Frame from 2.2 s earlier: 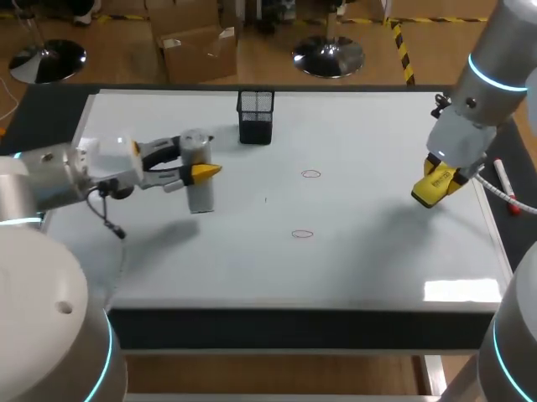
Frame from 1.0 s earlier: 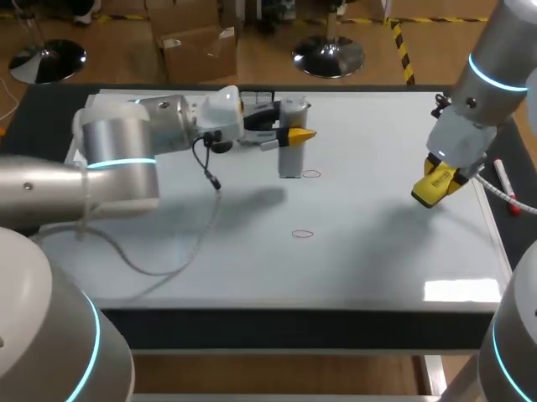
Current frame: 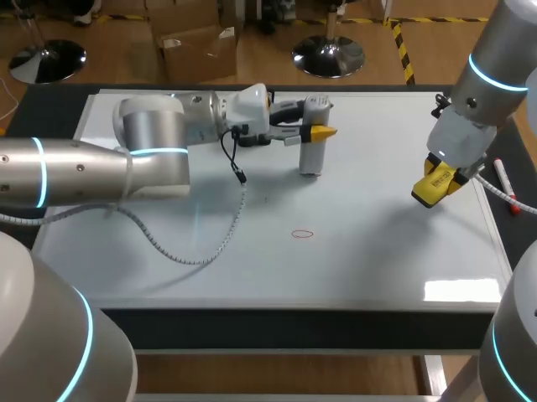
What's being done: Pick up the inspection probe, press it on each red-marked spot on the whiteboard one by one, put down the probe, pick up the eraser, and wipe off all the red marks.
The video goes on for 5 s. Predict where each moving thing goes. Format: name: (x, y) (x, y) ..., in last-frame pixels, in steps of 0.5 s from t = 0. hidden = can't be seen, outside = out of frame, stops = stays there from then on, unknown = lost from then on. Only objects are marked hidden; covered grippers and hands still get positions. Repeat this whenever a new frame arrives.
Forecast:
silver inspection probe: (314, 135) (314, 137) (313, 134) (314, 124) (312, 119) (309, 103) (305, 73) (314, 50) (319, 37) stops
yellow whiteboard eraser: (435, 183) (435, 183) (435, 183) (435, 183) (435, 183) (435, 183) (435, 183) (435, 183) (435, 183) (435, 183) (390, 178)
robot's left gripper: (327, 117) (327, 120) (326, 116) (328, 103) (326, 97) (327, 89) (319, 51) (329, 24) (333, 18) stops
robot's right gripper: (441, 182) (441, 182) (441, 182) (441, 182) (441, 182) (441, 182) (441, 182) (441, 182) (441, 182) (441, 182) (400, 174)

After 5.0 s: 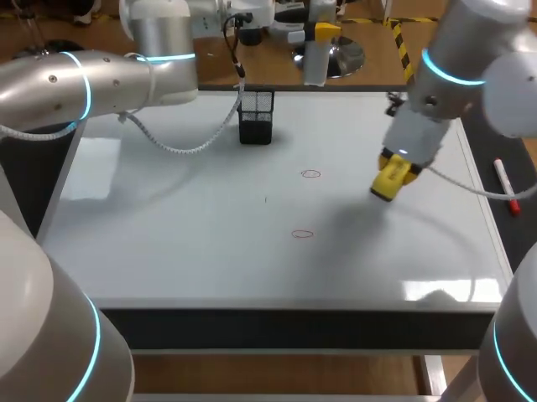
yellow whiteboard eraser: (390, 178) (331, 172) (300, 162) (292, 166) (293, 169) (296, 171) (314, 172) (340, 170) (368, 167) (400, 170) (427, 180)
robot's right gripper: (400, 174) (336, 168) (303, 158) (293, 163) (294, 168) (298, 170) (315, 171) (335, 170) (365, 158) (407, 166) (435, 179)

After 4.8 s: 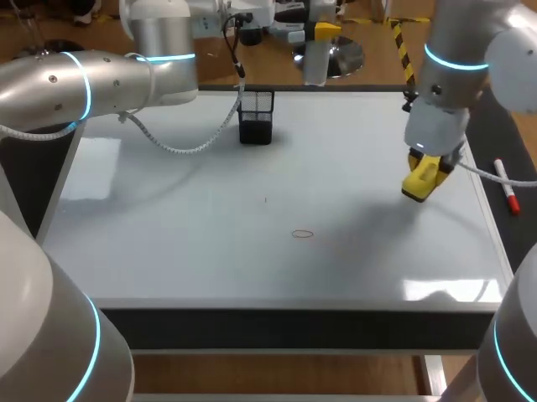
silver inspection probe: (319, 36) (319, 36) (319, 36) (320, 40) (315, 57) (306, 92) (301, 131) (302, 162) (303, 178) (301, 187) (300, 192)
yellow whiteboard eraser: (422, 178) (434, 184) stops
robot's left gripper: (333, 17) (333, 17) (333, 17) (335, 19) (331, 36) (323, 74) (315, 112) (318, 143) (319, 159) (316, 167) (314, 173)
robot's right gripper: (427, 174) (440, 181) stops

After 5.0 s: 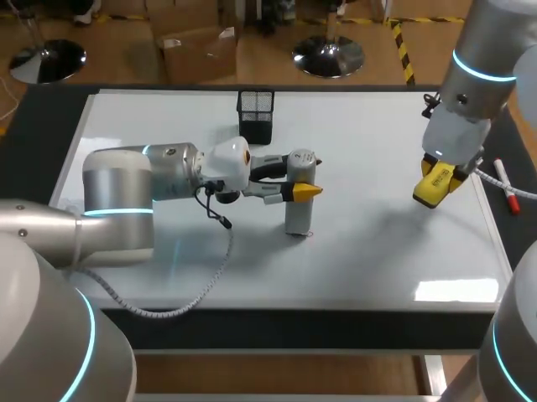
silver inspection probe: (300, 192) (301, 193) (302, 193) (302, 193) (295, 185) (279, 166) (263, 147) (240, 139) (217, 131) (194, 122) (190, 122)
robot's left gripper: (314, 173) (316, 175) (315, 175) (316, 175) (315, 170) (302, 141) (277, 127) (246, 113) (220, 106) (202, 104) (195, 104)

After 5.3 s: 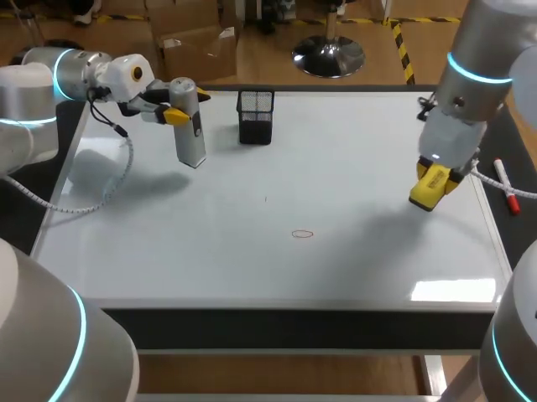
yellow whiteboard eraser: (430, 187) (385, 209) (339, 219) (300, 225) (283, 230) (282, 233) (291, 234) (304, 235) (322, 238) (334, 228) (342, 214)
robot's right gripper: (435, 183) (390, 204) (342, 216) (299, 220) (282, 225) (283, 227) (291, 230) (305, 233) (324, 236) (340, 229) (345, 210)

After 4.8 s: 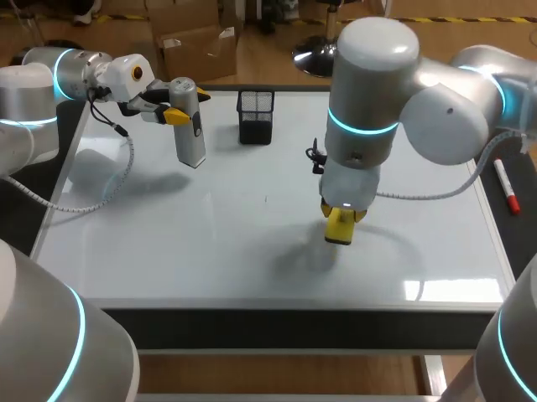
yellow whiteboard eraser: (341, 220) (344, 205) (346, 191) (345, 175) (337, 158) (329, 140) (324, 131) (322, 133) stops
robot's right gripper: (343, 216) (347, 206) (348, 203) (351, 166) (340, 139) (329, 127) (325, 128) (323, 131) (323, 127) (337, 123) (365, 111)

